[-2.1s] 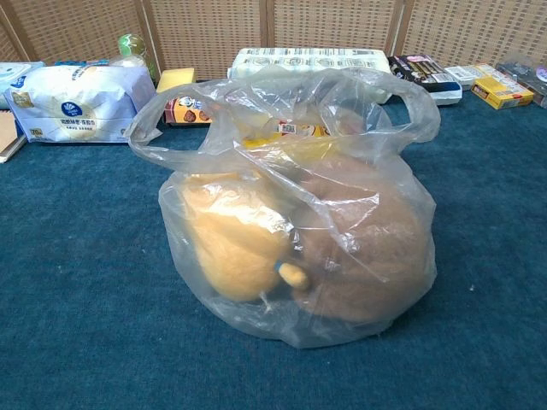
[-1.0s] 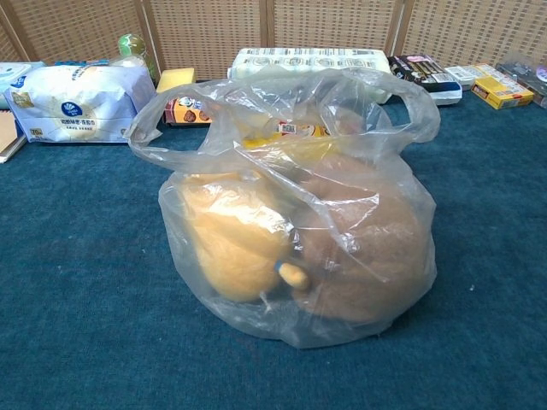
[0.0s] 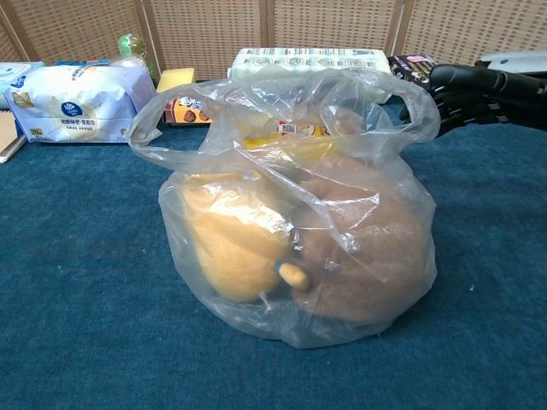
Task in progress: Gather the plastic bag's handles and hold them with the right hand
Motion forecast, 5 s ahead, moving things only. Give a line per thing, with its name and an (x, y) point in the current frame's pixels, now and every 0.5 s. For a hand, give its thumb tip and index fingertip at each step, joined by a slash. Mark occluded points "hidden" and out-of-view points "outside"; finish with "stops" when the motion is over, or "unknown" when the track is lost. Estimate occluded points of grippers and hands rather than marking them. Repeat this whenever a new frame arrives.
translucent plastic bag with items: (295, 208) (293, 207) (291, 206) (297, 197) (303, 186) (308, 177) (317, 160) (327, 149) (328, 156) (328, 158) (324, 159)
right robot hand: (432, 75)/(402, 115) (402, 37)/(357, 104) (409, 0)/(324, 73) (419, 0)/(332, 0) (422, 0)/(362, 0) (436, 0)/(393, 0) outside outside (444, 0)/(376, 0) (439, 0)/(367, 0) (416, 0)/(342, 0)
left robot hand: outside outside outside outside outside outside outside outside outside (95, 63)/(98, 0) (127, 64)/(132, 0)

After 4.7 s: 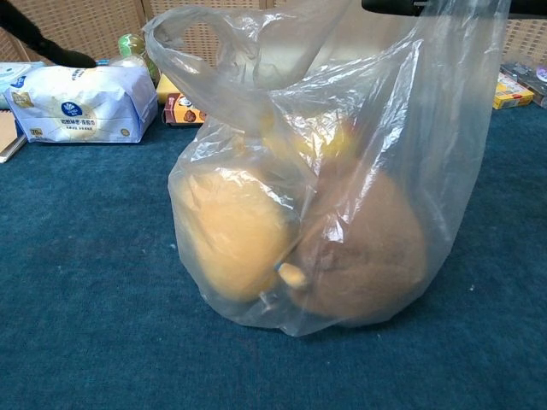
translucent plastic bag with items: (328, 158) (322, 160) (319, 160) (323, 159) (328, 155) (324, 150) stops
right robot hand: (438, 0)/(366, 0) (406, 0)/(330, 0) (390, 0)/(313, 0) (409, 0)/(334, 0) (417, 0)/(342, 0) (403, 0)/(327, 0) (394, 0)/(317, 0) (382, 0)/(305, 0) (370, 0)/(292, 0) (357, 0)/(278, 0) (344, 0)/(267, 0)
left robot hand: (95, 63)/(98, 0) (144, 65)/(150, 0) (186, 72)/(193, 5) (225, 58)/(229, 11) (264, 8)/(265, 0) outside outside outside outside outside outside

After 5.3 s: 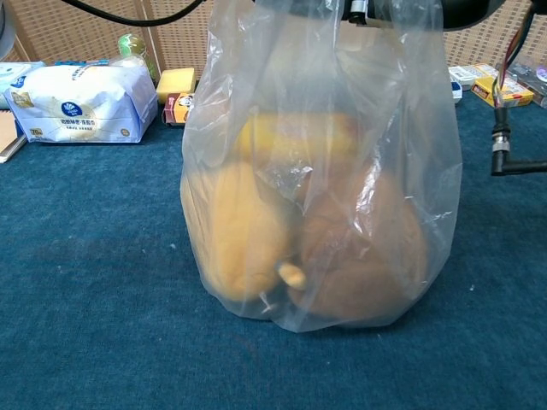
translucent plastic bag with items: (322, 154) (320, 155) (323, 157) (324, 157) (327, 157) (332, 155) (338, 155) (338, 155) (335, 152) (337, 140) (350, 125)
right robot hand: (335, 0)/(255, 0) (325, 0)/(241, 0) (334, 0)/(254, 0) (342, 0)/(266, 0) (355, 0)/(288, 0) (377, 0)/(319, 0) (396, 0)/(344, 0) (395, 0)/(346, 0) (385, 0)/(338, 0) outside outside

